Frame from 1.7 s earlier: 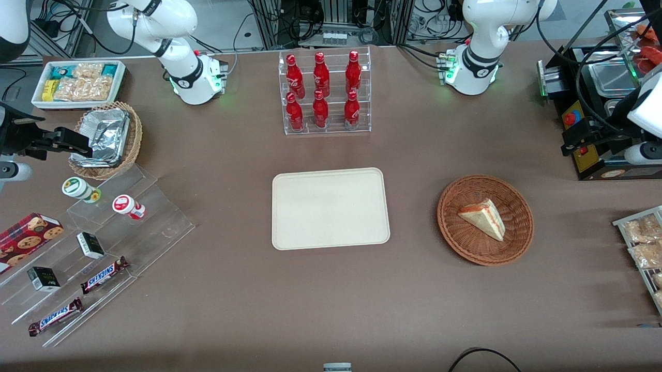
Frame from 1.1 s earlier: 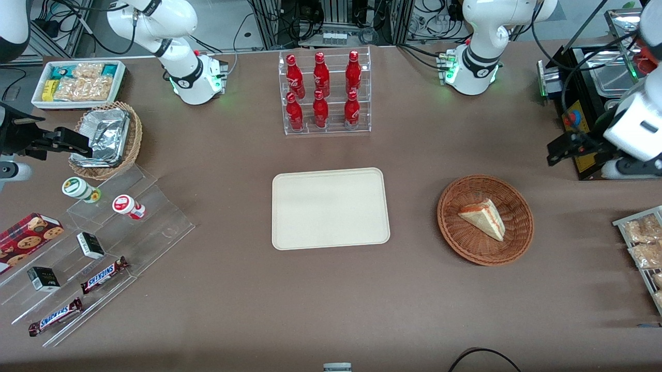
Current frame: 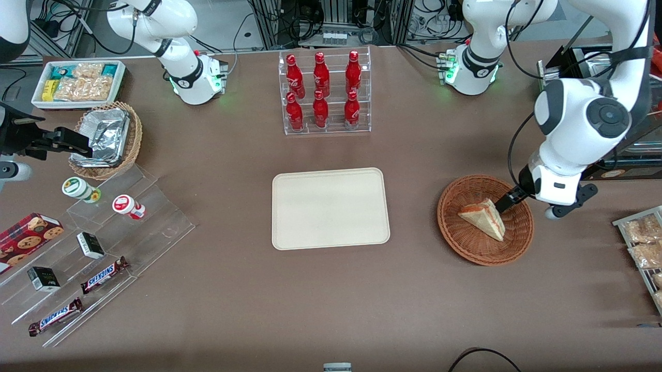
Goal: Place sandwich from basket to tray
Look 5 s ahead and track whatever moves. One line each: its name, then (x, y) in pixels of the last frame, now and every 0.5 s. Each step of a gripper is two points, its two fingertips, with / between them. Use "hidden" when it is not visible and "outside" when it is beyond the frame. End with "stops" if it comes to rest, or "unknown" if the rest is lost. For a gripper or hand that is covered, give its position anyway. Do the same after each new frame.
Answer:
triangular sandwich: (484, 219) (484, 219) (484, 219) (484, 219) (484, 219) (484, 219) (486, 217) (470, 214) (412, 212) (351, 210) (333, 209)
gripper: (500, 210)/(524, 194) (494, 208)/(514, 190) (489, 215)/(507, 197) (479, 218)/(496, 200) (475, 216)/(492, 199) (478, 217)/(490, 204) (484, 215)/(489, 209) (480, 205)/(484, 202) (394, 202)/(399, 200) (339, 194)/(344, 193) (330, 193)/(334, 193)

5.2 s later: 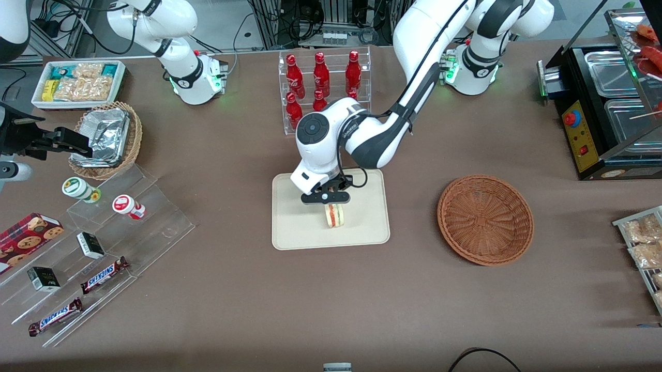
gripper: (330, 193)/(335, 193) (328, 194)/(332, 194) (325, 196)/(330, 196) (323, 196)/(334, 196) (307, 198)/(336, 197) (309, 197)/(340, 195) (354, 199)/(389, 189) (433, 190)/(471, 178) (501, 164)/(542, 156) (543, 161)/(585, 155) (556, 168)/(599, 164)

